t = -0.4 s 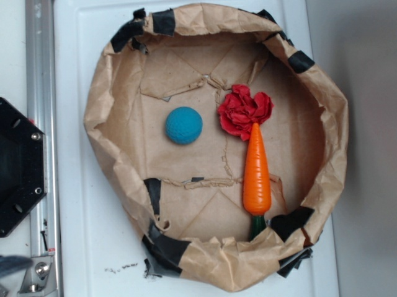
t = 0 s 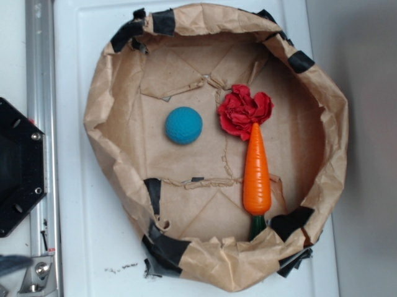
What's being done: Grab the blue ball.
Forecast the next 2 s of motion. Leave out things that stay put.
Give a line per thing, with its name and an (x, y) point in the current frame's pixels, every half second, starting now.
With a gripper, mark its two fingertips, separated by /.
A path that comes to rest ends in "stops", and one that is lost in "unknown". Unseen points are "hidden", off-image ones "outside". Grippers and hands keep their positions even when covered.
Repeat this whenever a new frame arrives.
blue ball: (184, 125) hidden (184, 125) (179, 127) (166, 117)
black robot gripper: outside (194, 152)/(194, 84) (198, 154)/(200, 90) (196, 162)/(201, 100) (195, 156)/(205, 90)

